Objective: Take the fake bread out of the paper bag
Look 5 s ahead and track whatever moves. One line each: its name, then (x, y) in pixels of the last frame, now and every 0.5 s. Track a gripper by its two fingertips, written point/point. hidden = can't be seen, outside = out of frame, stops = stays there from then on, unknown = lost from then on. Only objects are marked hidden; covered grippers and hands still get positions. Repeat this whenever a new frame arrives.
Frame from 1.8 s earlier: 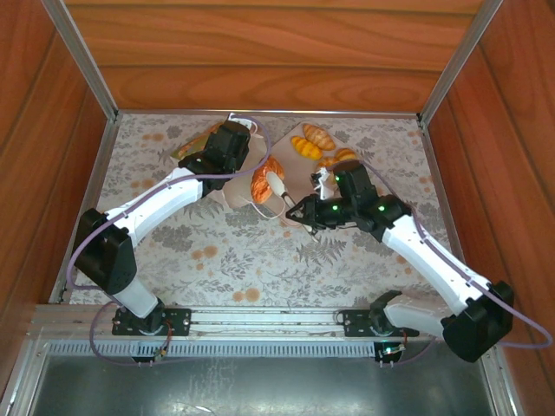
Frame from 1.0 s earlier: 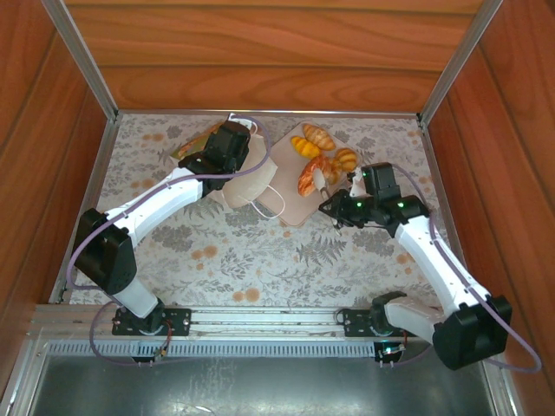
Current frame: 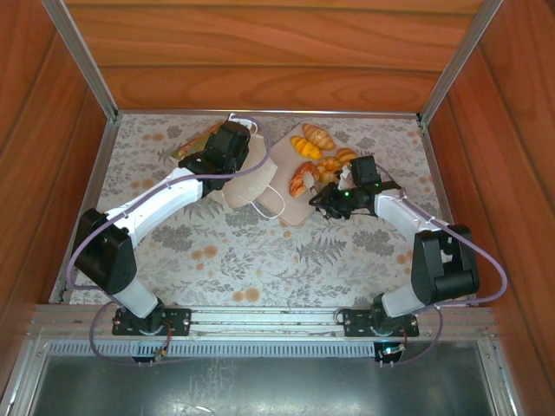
white-tipped tongs: (316, 194) (319, 200) (318, 203) (319, 207) (321, 208) (327, 206) (332, 205) (332, 209) (326, 216) (325, 215) (326, 206)
reddish triangular pastry: (304, 179) (304, 185) (302, 189) (304, 193) (306, 193) (306, 194) (307, 194) (308, 194) (309, 193) stops
robot's right gripper: (310, 203)/(316, 208) (312, 209)/(318, 215) (309, 210)/(314, 216) (312, 218)/(319, 225) (314, 219)/(323, 229) (321, 217)/(330, 227) (329, 210)/(337, 219) (323, 218)/(329, 224) (315, 227)/(321, 232) (316, 221)/(321, 226) (320, 211)/(325, 216)

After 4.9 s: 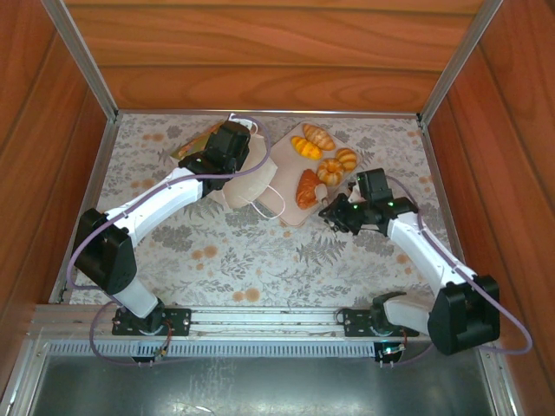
white-tipped tongs: (329, 207) (313, 200) (305, 196) (306, 194) (303, 186) (288, 188) (271, 192) (256, 193) (247, 190) (238, 187) (243, 189)
robot's right gripper: (319, 215)/(325, 220) (307, 202)/(312, 207) (297, 203)/(303, 207) (300, 204)/(306, 208) (296, 195)/(302, 199) (284, 211)/(291, 213) (259, 207)/(267, 209) (245, 201)/(254, 203) (235, 199)/(244, 202) (230, 197)/(242, 202) (229, 193)/(237, 196)

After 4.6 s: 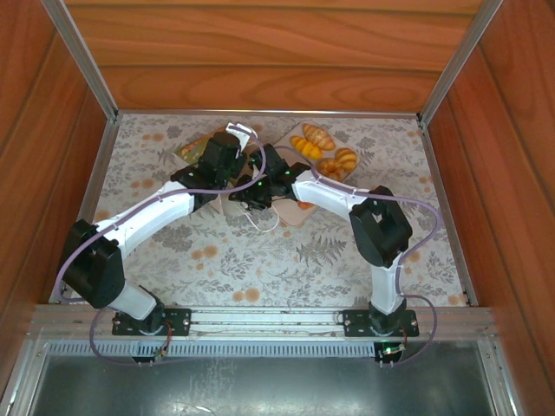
paper bag with handles: (223, 167) (224, 166) (224, 164) (224, 163) (219, 162) (214, 163) (209, 166) stops
white-tipped tongs: (236, 186) (244, 189) (253, 193) (265, 196) (292, 202) (312, 204) (307, 196) (297, 194) (292, 188) (289, 186) (297, 199)
long braided bread: hidden hidden hidden (248, 169) (276, 171) (300, 173) (299, 176) (288, 178) (278, 177) (271, 177) (271, 177)
robot's left gripper: (230, 144)/(230, 144) (231, 144)/(231, 144) (228, 137)/(229, 137) (227, 135)/(227, 135) (222, 133)/(222, 133) (210, 137)/(210, 137) (205, 139)/(205, 139) (208, 139)/(209, 139) stops
robot's right gripper: (230, 198)/(242, 203) (230, 193)/(237, 196) (241, 198)/(248, 201) (259, 205)/(265, 208) (284, 220)/(291, 222) (312, 215)/(320, 217) (301, 207)/(309, 210) (292, 202)/(300, 205) (288, 197)/(298, 202) (279, 191)/(288, 197) (291, 205)/(298, 209)

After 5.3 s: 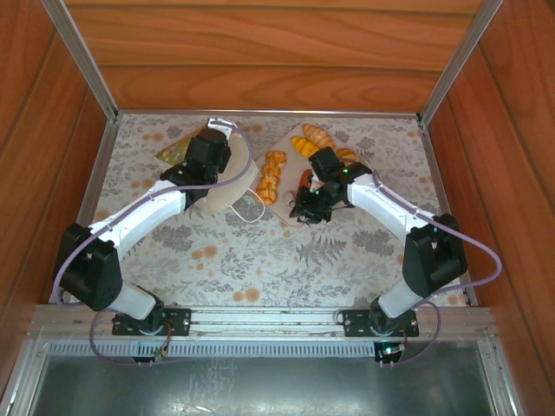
white-tipped tongs: (297, 206) (289, 204) (281, 202) (279, 203) (271, 206) (266, 206) (267, 192) (282, 188) (282, 188) (257, 189) (237, 181)
long braided bread: (271, 177) (268, 175) (266, 174) (265, 174) (264, 173) (265, 172) (271, 165) (269, 167) stops
robot's left gripper: (210, 139)/(210, 139) (210, 139)/(210, 139) (210, 139)/(210, 139) (199, 135)/(199, 135) (194, 134)/(194, 135) (194, 136)/(194, 136) (195, 136)/(195, 136) (196, 136)/(197, 136) (201, 139)/(201, 139) (207, 135)/(207, 135) (211, 134)/(211, 134)
robot's right gripper: (290, 216)/(297, 220) (280, 215)/(287, 219) (273, 209)/(279, 212) (270, 212)/(276, 214) (257, 219)/(263, 221) (260, 217)/(267, 218) (259, 202)/(265, 204) (265, 196)/(271, 198) (286, 197)/(293, 199) (247, 201)/(254, 202) (233, 190)/(240, 192)

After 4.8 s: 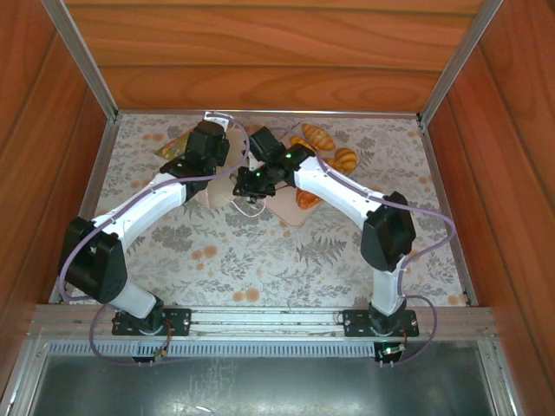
paper bag with handles: (209, 162) (210, 162) (210, 161) (211, 161) (211, 160) (211, 160) (212, 159) (214, 159) (216, 159) (218, 157) (220, 157)
white-tipped tongs: (238, 181) (236, 180) (233, 179) (230, 178) (226, 178) (222, 178) (226, 177) (227, 175) (224, 172) (222, 169) (221, 167)
robot's left gripper: (209, 134)/(209, 134) (213, 133)/(214, 133) (213, 131)/(213, 131) (213, 131)/(213, 131) (215, 126)/(215, 126) (217, 128)/(217, 128) (216, 129)/(216, 129) (221, 129)/(221, 129) (225, 133)/(225, 133) (227, 135)/(227, 135) (230, 137)/(230, 138)
robot's right gripper: (234, 193)/(241, 194) (230, 183)/(237, 184) (225, 184)/(233, 185) (224, 186)/(232, 188) (223, 199)/(231, 200) (214, 188)/(223, 189) (225, 182)/(234, 185) (220, 180)/(231, 183) (219, 175)/(231, 179) (216, 175)/(228, 179) (213, 172)/(224, 177)

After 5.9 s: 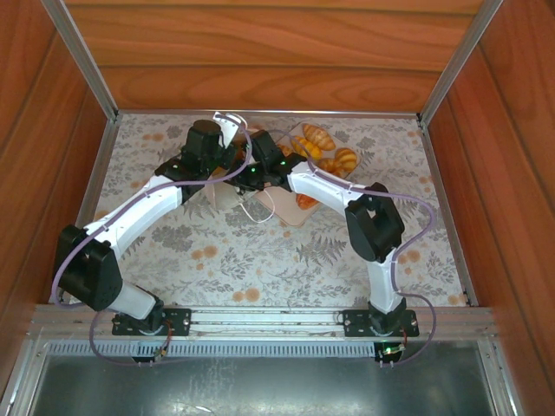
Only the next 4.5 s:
white-tipped tongs: (229, 175) (236, 175) (246, 178) (261, 183) (285, 186) (309, 181) (305, 175) (304, 172) (304, 168) (303, 166)
pale yellow bread: hidden hidden (227, 158) (237, 160) (261, 164) (292, 167) (292, 168) (293, 169) (292, 168) (289, 166)
robot's left gripper: (225, 135)/(225, 135) (222, 135)/(222, 135) (218, 131)/(218, 131) (215, 127)/(215, 127) (213, 127)/(213, 127) (209, 131)/(209, 131) (209, 134)/(209, 134) stops
robot's right gripper: (225, 180)/(232, 182) (232, 182)/(238, 184) (241, 187)/(248, 188) (257, 194)/(265, 194) (286, 200)/(293, 200) (306, 195)/(314, 196) (300, 189)/(308, 189) (301, 187)/(308, 188) (297, 181)/(311, 183) (296, 179)/(306, 180)

